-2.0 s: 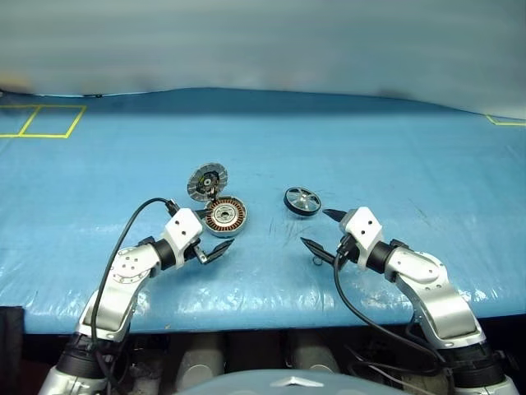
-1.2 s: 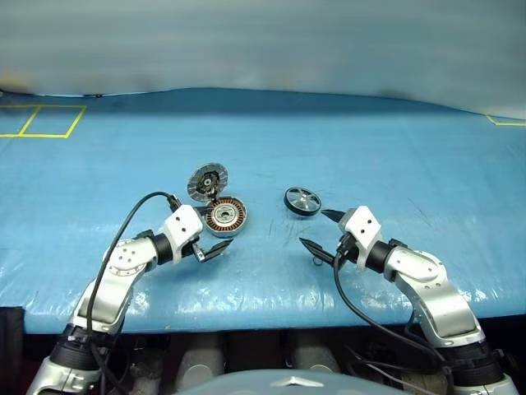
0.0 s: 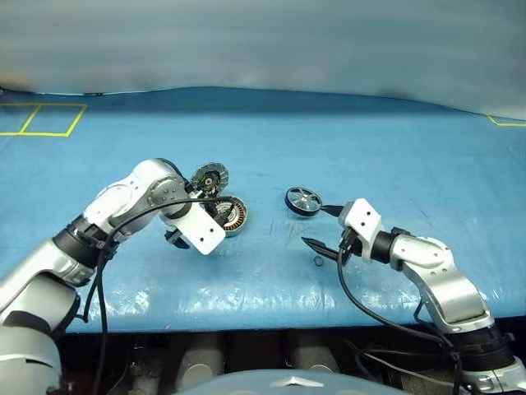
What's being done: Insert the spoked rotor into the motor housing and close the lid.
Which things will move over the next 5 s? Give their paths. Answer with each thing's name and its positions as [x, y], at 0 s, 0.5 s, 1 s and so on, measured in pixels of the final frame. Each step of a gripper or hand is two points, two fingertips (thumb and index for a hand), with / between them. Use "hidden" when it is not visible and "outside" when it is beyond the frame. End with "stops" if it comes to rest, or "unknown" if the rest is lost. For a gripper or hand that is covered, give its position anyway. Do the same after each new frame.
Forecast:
motor housing with copper coils: [225, 216] [232, 216] [236, 214] [239, 211] [240, 210] [241, 212] [241, 214] [252, 232] [264, 240] [264, 248] [262, 246]
round ribbed motor lid: [209, 182] [215, 180] [215, 180] [215, 179] [216, 179] [221, 179] [226, 180] [241, 195] [256, 200] [254, 207] [253, 205]
left gripper: [226, 216]/[190, 248] [233, 212]/[196, 238] [238, 213]/[203, 236] [243, 214]/[211, 234] [244, 216]/[214, 234] [246, 216]/[217, 232] [249, 216]/[221, 231] [253, 226]/[246, 249] [265, 229]/[263, 256] [256, 232]/[251, 260] [268, 229]/[254, 272]
right gripper: [319, 207]/[301, 237] [318, 207]/[300, 237] [320, 208]/[302, 239] [321, 209]/[304, 240] [323, 210]/[305, 241] [324, 212]/[305, 242] [326, 214]/[306, 243] [328, 214]/[307, 242] [328, 216]/[306, 244] [328, 217]/[306, 244] [329, 226]/[306, 252]

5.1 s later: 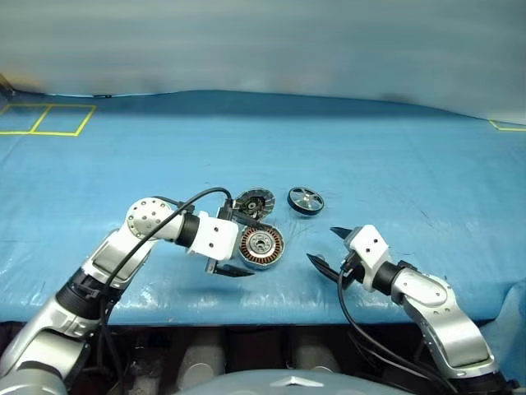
small dark ring washer: [320, 258] [318, 258] [316, 258] [312, 253] [294, 237] [260, 242] [252, 244] stops
left gripper: [270, 229]/[255, 274] [254, 227]/[263, 273] [238, 231]/[251, 271] [233, 236]/[247, 273] [229, 237]/[244, 274] [225, 238]/[241, 274] stops
right gripper: [330, 228]/[307, 253] [329, 237]/[306, 260] [324, 247]/[305, 264] [313, 248]/[305, 255] [296, 232]/[289, 241] [260, 237]/[255, 247] [252, 238]/[247, 249] stops

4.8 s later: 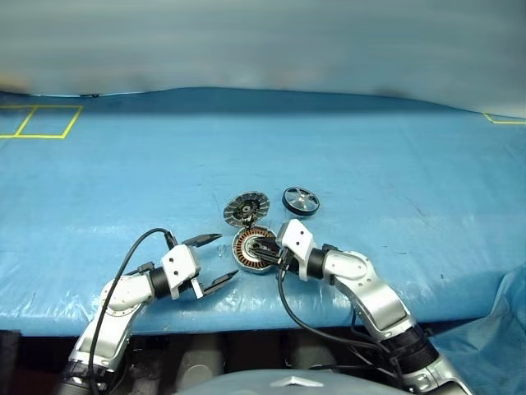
spoked rotor: [302, 201] [302, 201] [302, 201] [302, 201] [302, 201] [299, 201] [298, 202] [271, 201] [226, 213] [209, 221] [209, 221]
left gripper: [223, 235]/[239, 270] [225, 235]/[242, 270] [225, 237]/[242, 272] [223, 240]/[239, 274] [220, 242]/[237, 276] [220, 240]/[236, 274] [219, 239]/[235, 273] [218, 239]/[234, 273] [221, 239]/[237, 272] [220, 243]/[236, 277] [211, 209]/[219, 248]
right gripper: [255, 239]/[248, 249] [258, 232]/[247, 254] [251, 239]/[251, 244] [249, 240]/[249, 245] [247, 239]/[249, 244] [292, 192]/[287, 199] [305, 184]/[299, 191] [300, 192]/[295, 198] [298, 194]/[292, 201] [294, 202]/[288, 210] [289, 222]/[284, 230]
human hand: outside outside outside outside outside outside [316, 193]/[311, 187] [285, 191]/[281, 185] [240, 196]/[232, 192] [306, 165]/[296, 162] [485, 237]/[477, 225]

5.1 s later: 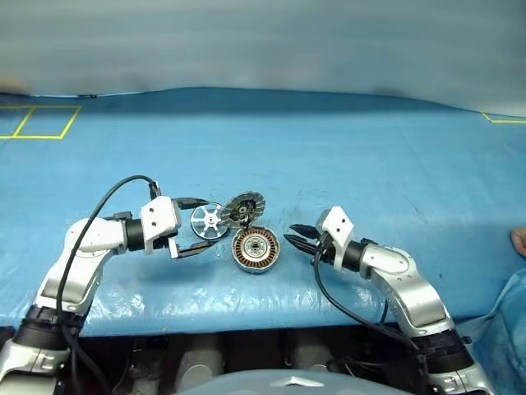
spoked rotor: [210, 221] [210, 221] [210, 221] [209, 220] [209, 219] [212, 214] [211, 211] stops
left gripper: [209, 202]/[216, 242] [211, 188]/[203, 226] [222, 212]/[196, 244] [224, 208]/[205, 239] [220, 211]/[204, 232] [222, 206]/[206, 225] [221, 202]/[205, 222] [223, 199]/[214, 216] [223, 197]/[209, 216] [222, 199]/[206, 217] [224, 201]/[210, 216]
right gripper: [288, 226]/[283, 235] [295, 222]/[288, 230] [302, 226]/[296, 235] [302, 228]/[296, 238] stops

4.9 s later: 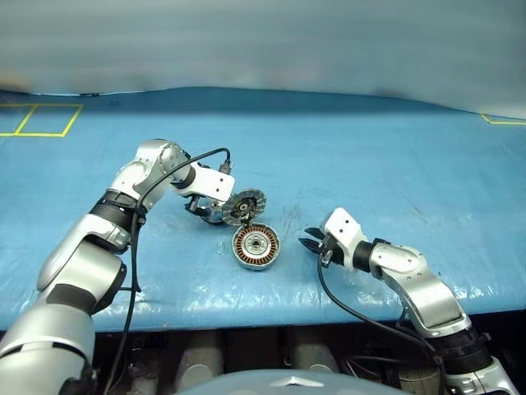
spoked rotor: [214, 207] [212, 216] [209, 228] [208, 229] [208, 229] [209, 229] [210, 230] [207, 233] [200, 231] [208, 244] [226, 244]
left gripper: [224, 201]/[210, 216] [221, 204]/[209, 217] [221, 208]/[207, 222] [222, 213]/[203, 230] [223, 218]/[199, 239] [224, 220]/[202, 240] [224, 222]/[203, 243] [221, 225]/[202, 245] [211, 219]/[196, 246] [212, 229]/[204, 262] [229, 229]/[220, 262]
right gripper: [304, 230]/[298, 239] [304, 230]/[298, 239] [304, 230]/[298, 239] [303, 230]/[297, 239] [302, 230]/[297, 240] [304, 231]/[298, 240] [304, 231]/[299, 240] [304, 231]/[299, 240] [306, 232]/[299, 241] [292, 232]/[286, 241] [288, 234]/[282, 243]

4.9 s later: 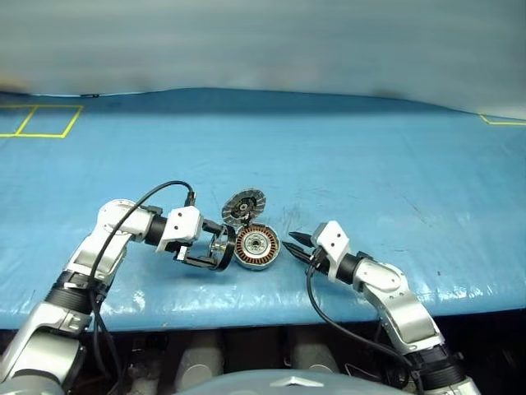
spoked rotor: [222, 247] [236, 237] [246, 235] [248, 234] [251, 233] [250, 233] [252, 237] [254, 240] stops
left gripper: [225, 231]/[216, 265] [241, 222]/[231, 254] [250, 220]/[240, 251] [252, 220]/[241, 251] [255, 218]/[245, 250] [254, 219]/[245, 247] [255, 222]/[247, 246] [256, 225]/[249, 245] [255, 230]/[249, 246] [253, 238]/[250, 248] [247, 250]/[245, 254]
right gripper: [288, 233]/[282, 241] [288, 238]/[281, 246] [289, 241]/[282, 250] [289, 242]/[282, 250] [289, 242]/[282, 251] [289, 242]/[283, 250] [290, 243]/[283, 251] [290, 243]/[284, 252] [290, 241]/[284, 249] [291, 236]/[284, 244] [291, 233]/[284, 241]

